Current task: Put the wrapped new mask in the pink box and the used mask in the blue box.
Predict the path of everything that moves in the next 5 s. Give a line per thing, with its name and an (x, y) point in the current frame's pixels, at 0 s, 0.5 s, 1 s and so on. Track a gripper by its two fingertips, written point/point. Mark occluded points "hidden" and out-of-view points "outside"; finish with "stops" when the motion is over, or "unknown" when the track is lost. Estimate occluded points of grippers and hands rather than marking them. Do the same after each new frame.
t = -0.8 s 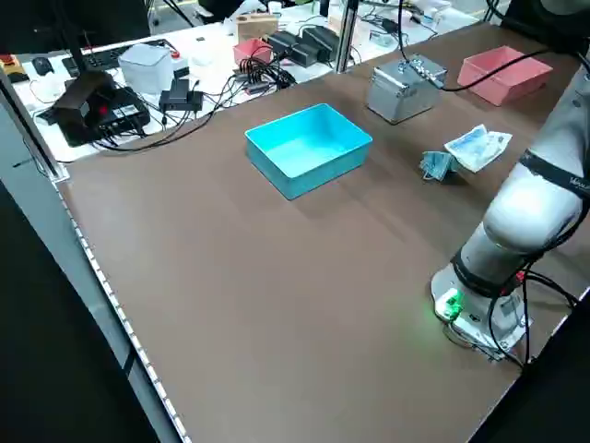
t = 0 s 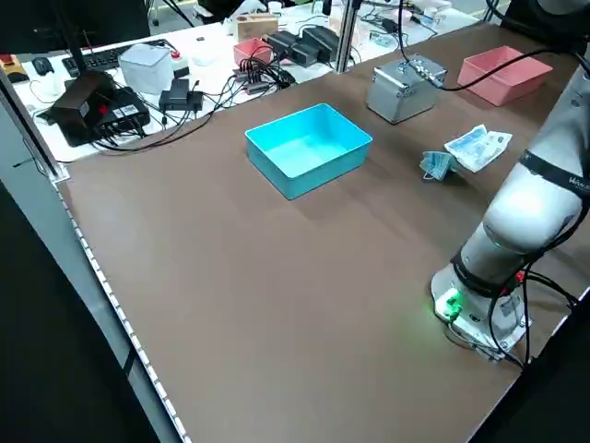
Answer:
crumpled blue used mask: (438, 165) (438, 165) (438, 165) (438, 165) (437, 164) (432, 157) (427, 149) (411, 134) (373, 103) (343, 89) (328, 109)
left gripper: outside outside outside (410, 119)/(435, 108) (428, 151)/(451, 140) (428, 147)/(446, 140) (429, 144)/(440, 140) (417, 131)/(424, 129) (379, 101)/(385, 99) (348, 87)/(355, 86) (334, 108)/(341, 107)

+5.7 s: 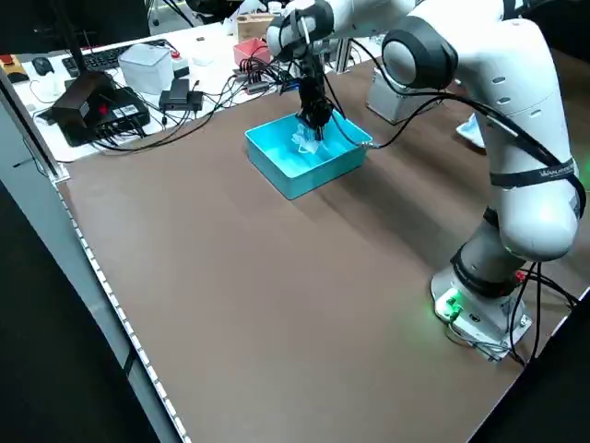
crumpled blue used mask: (307, 138) (309, 146) (312, 154) (313, 159) stops
new mask in white wrapper: (485, 131) hidden hidden hidden (506, 66) (506, 72) (505, 77) stops
left gripper: (313, 138)/(320, 138) (309, 106)/(324, 105) (306, 74)/(328, 72) (309, 47)/(336, 44) (325, 30)/(351, 26) (326, 23)/(353, 18) (327, 16)/(355, 10) stops
right gripper: (491, 118)/(497, 117) outside outside outside (509, 52)/(515, 51) outside outside outside outside outside outside

